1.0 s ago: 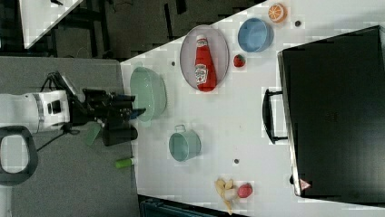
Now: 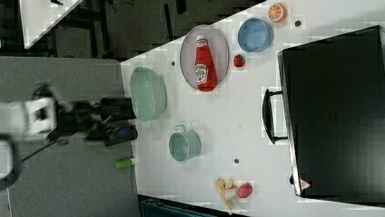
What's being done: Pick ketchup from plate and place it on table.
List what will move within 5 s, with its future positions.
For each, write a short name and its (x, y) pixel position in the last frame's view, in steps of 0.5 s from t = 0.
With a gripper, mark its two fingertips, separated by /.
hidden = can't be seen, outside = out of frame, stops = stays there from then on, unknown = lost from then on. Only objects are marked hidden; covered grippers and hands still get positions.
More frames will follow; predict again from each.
red ketchup bottle: (205, 66) (205, 66) (205, 66) (204, 66) (199, 65) (193, 65) (190, 70) (198, 89) (206, 109) (217, 116) (229, 116)
black robot gripper: (131, 130)/(125, 111) (167, 108)/(161, 98) (203, 87)/(197, 85) (211, 71)/(203, 72) (206, 72)/(199, 73) (201, 73)/(194, 73) (199, 79)/(192, 79) (206, 102)/(198, 99) (214, 126)/(204, 120) (222, 132)/(211, 125) (230, 131)/(219, 124)

